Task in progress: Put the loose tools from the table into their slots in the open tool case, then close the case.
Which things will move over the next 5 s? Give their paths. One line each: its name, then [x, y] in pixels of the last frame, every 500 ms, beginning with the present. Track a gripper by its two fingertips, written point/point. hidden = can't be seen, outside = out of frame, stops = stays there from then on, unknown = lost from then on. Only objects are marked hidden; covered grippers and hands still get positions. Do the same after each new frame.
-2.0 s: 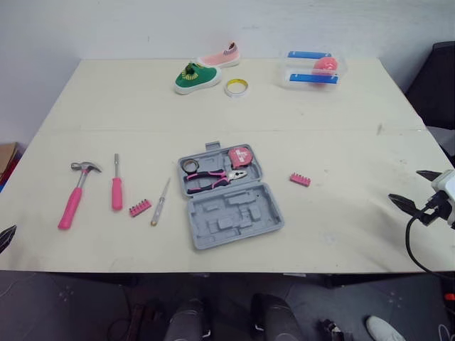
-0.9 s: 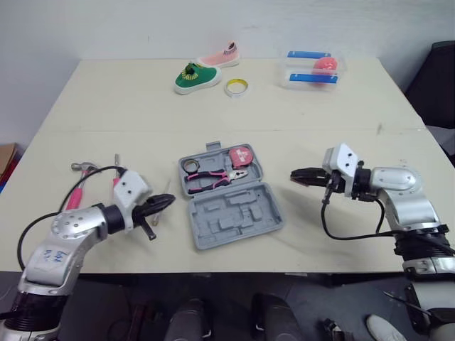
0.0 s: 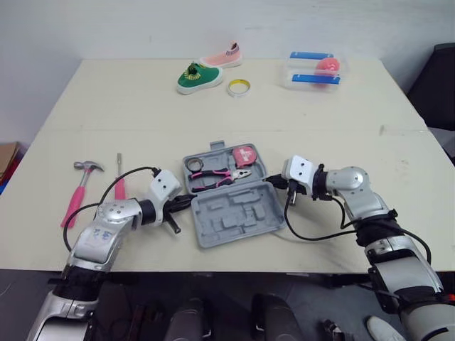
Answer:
grey tool case: [233, 195] [240, 198] [237, 199] [236, 200] [237, 200] [237, 200] [242, 200] stops
clear tester screwdriver: hidden [167, 201] [164, 203] [163, 204] [163, 204] [163, 203] [169, 201] [173, 200] [186, 199] [201, 199] [233, 198]
pink-handled hammer: [80, 192] [85, 189] [80, 192] [78, 194] [78, 194] [79, 193] [86, 190] [90, 187] [90, 186] [89, 186] [85, 187]
pink-handled screwdriver: [119, 184] [125, 182] [121, 184] [119, 185] [119, 185] [119, 185] [126, 182] [130, 180] [130, 179] [129, 179] [125, 179]
pink bit holder: hidden hidden [142, 208] [143, 209] [143, 209] [143, 208] hidden [154, 203] [153, 203] [151, 203] [148, 204]
left gripper: [196, 195]/[197, 198] [204, 189]/[205, 191] [120, 180]/[131, 190] outside outside [147, 192]/[176, 204] [155, 200]/[185, 206] [166, 204]/[197, 208] [181, 201]/[202, 206] [197, 197]/[205, 204] [227, 190]/[227, 198]
right gripper: [266, 178]/[266, 180] [277, 194]/[277, 197] [330, 190]/[325, 202] [388, 192]/[371, 213] [380, 189]/[362, 218] [325, 180]/[316, 216] [307, 170]/[300, 208] [307, 167]/[299, 205] [312, 169]/[303, 206] [318, 172]/[309, 208] [321, 178]/[312, 214]

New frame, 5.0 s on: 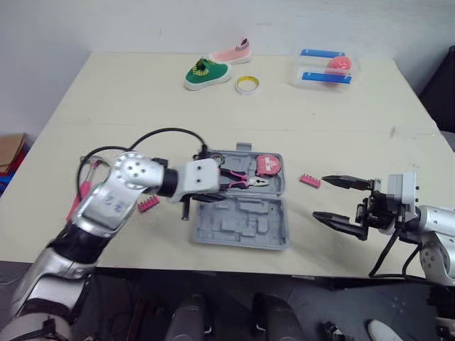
grey tool case: [242, 199] [242, 199] [243, 198] [243, 198] [244, 198] [244, 199] [240, 200] [239, 201] [239, 202] [232, 202] [232, 201]
clear tester screwdriver: [233, 198] [235, 200] [236, 200] [235, 200] [237, 200] [237, 200] [233, 202] [231, 203] [231, 205] [224, 205] [223, 205]
pink-handled hammer: [85, 187] [86, 186] [87, 185] [87, 186] [90, 184] [90, 185] [87, 189] [85, 191] [84, 193] [75, 198] [75, 198]
pink-handled screwdriver: [125, 179] [127, 179] [127, 178] [127, 179] [130, 178] [130, 179] [126, 182] [125, 184] [124, 185] [115, 189] [115, 188]
pink bit holder: [148, 204] hidden hidden [148, 204] hidden hidden hidden hidden [146, 208] [139, 212] [139, 211]
pink bit holder: [310, 181] [311, 180] [311, 180] [310, 180] [312, 181] [311, 181] [307, 182] [305, 183] [305, 184] [298, 182] [297, 181]
left gripper: [227, 190]/[227, 198] [227, 196]/[229, 203] [229, 193]/[230, 211] [242, 180]/[240, 196] [243, 188]/[240, 192] [238, 193]/[237, 197] [231, 190]/[230, 195] [143, 206]/[143, 211] [2, 234]/[2, 240] [28, 216]/[31, 218] [48, 193]/[79, 191]
right gripper: [321, 178]/[312, 214] [321, 186]/[312, 222] [323, 182]/[311, 215] [321, 186]/[311, 219] [322, 192]/[311, 225] [325, 194]/[314, 226] [330, 189]/[318, 221] [368, 193]/[350, 222] [429, 201]/[400, 226] [405, 184]/[379, 210] [338, 164]/[323, 201]

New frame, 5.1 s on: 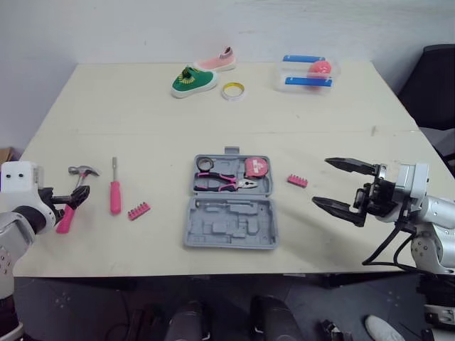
pink-handled hammer: [75, 198] [75, 196] [71, 181] [124, 186] [215, 204] [233, 210] [233, 211] [234, 212] [236, 213] stops
pink-handled screwdriver: [115, 188] [117, 187] [114, 185] [113, 185] [113, 185] [118, 184] [120, 183] [121, 183] [122, 183] [123, 183] [126, 183]
pink bit holder: [139, 211] [140, 210] [138, 209] [137, 208] [138, 209] hidden hidden hidden hidden [146, 206] [148, 206]
pink bit holder: [297, 181] [300, 181] [298, 181] [298, 180] [297, 179] [301, 179] [303, 180] [303, 180] [304, 181] stops
left gripper: [52, 189]/[89, 186] [63, 194]/[97, 197] [64, 181]/[83, 184] [120, 184]/[129, 191] [212, 199]/[215, 211] [229, 203]/[231, 216] [232, 204]/[233, 214] [236, 204]/[236, 211] [239, 205]/[238, 209] [241, 205]/[240, 208] [243, 206]/[242, 210]
right gripper: [324, 160]/[311, 199] [301, 167]/[294, 207] [309, 170]/[301, 210] [312, 177]/[304, 217] [310, 187]/[304, 227] [316, 193]/[308, 233] [320, 199]/[311, 239] [323, 206]/[315, 245] [326, 210]/[317, 247] [326, 201]/[315, 237] [323, 194]/[311, 229]

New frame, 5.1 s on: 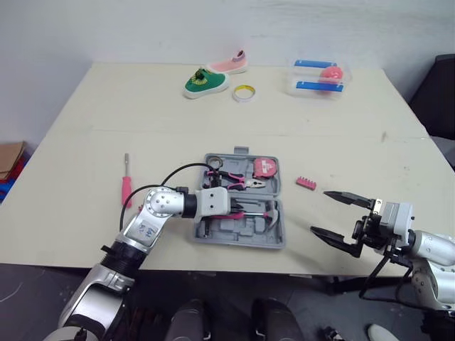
grey tool case: [240, 200] [241, 206] [238, 204] [235, 201] [231, 202] stops
clear tester screwdriver: [231, 203] [233, 209] [230, 207] [227, 205] [223, 206] stops
pink-handled hammer: [238, 215] [239, 220] [236, 219] [233, 216] [230, 217] stops
pink-handled screwdriver: [127, 183] [132, 189] [125, 187] [118, 187] [113, 190] [111, 191] [111, 191] [111, 188] stops
pink bit holder: [149, 206] [153, 211] [147, 211] [142, 210] [137, 213] [136, 214] [135, 214] [135, 213] [136, 213] [151, 212] [174, 212]
pink bit holder: [306, 183] [306, 190] [304, 186] [301, 182] [298, 181] stops
left gripper: [243, 207]/[242, 210] [245, 212]/[245, 216] [217, 203]/[220, 209] [102, 178]/[121, 196] [31, 200]/[62, 220] [81, 200]/[104, 224] [127, 200]/[144, 225] [129, 207]/[146, 229] [133, 208]/[148, 226] [150, 206]/[159, 222] [175, 206]/[176, 221]
right gripper: [323, 193]/[310, 228] [323, 187]/[308, 222] [335, 183]/[319, 218] [377, 181]/[359, 215] [396, 180]/[374, 210] [348, 179]/[333, 215] [309, 181]/[300, 221] [309, 182]/[300, 221] [309, 182]/[299, 221] [309, 186]/[300, 225] [309, 192]/[302, 233]

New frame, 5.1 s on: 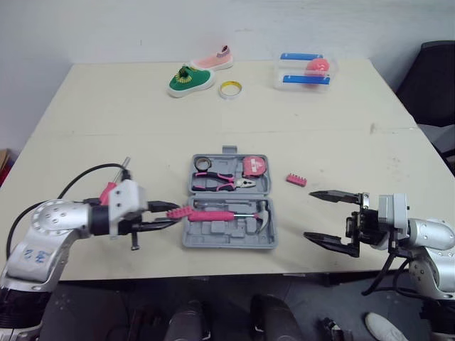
pink-handled screwdriver: [112, 186] [113, 185] [114, 185] [116, 184] [118, 183] [117, 183] [119, 183] [122, 184] [117, 187] [110, 190] [104, 193]
pink bit holder: [179, 212] [192, 227] [200, 227] [202, 225] [204, 223] [205, 224] [206, 224] [207, 226] [204, 227] [200, 228] [196, 229]
left gripper: [180, 206]/[180, 221] [191, 220]/[192, 233] [198, 219]/[200, 232] [198, 209]/[199, 228] [198, 199]/[198, 224] [202, 212]/[202, 219] [206, 219]/[205, 222] [209, 222]/[208, 226] [158, 217]/[167, 224] [93, 209]/[116, 221] [28, 201]/[65, 217]
right gripper: [309, 193]/[303, 234] [301, 188]/[296, 228] [301, 191]/[294, 229] [301, 196]/[295, 234] [301, 201]/[295, 239] [301, 202]/[296, 240] [303, 200]/[296, 238] [303, 199]/[296, 237] [337, 194]/[324, 227] [380, 189]/[358, 215] [422, 183]/[392, 203]

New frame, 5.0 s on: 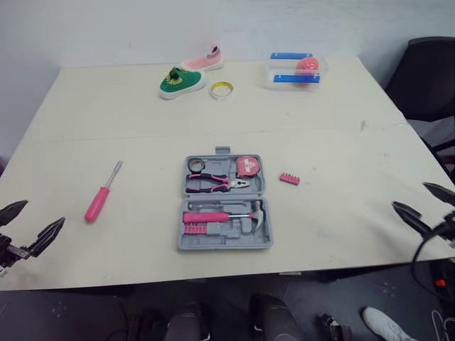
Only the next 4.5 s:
pink bit holder: [289, 178] [290, 178] [289, 178] [287, 178] [284, 178] [256, 204] [233, 224] [230, 226] [226, 227] [224, 227]
left gripper: [28, 201]/[65, 217] [154, 173]/[169, 212] [186, 193]/[195, 237] [196, 201]/[201, 247] [197, 204]/[202, 250] [189, 209]/[194, 253] [178, 211]/[184, 252] [172, 209]/[179, 249] stops
right gripper: [422, 183]/[392, 203] [322, 162]/[309, 185] [300, 171]/[291, 194] [291, 174]/[284, 190] [287, 175]/[284, 185] [259, 198]/[258, 211] [238, 215]/[237, 230] [233, 216]/[232, 232] [227, 216]/[227, 236] [224, 209]/[227, 234]

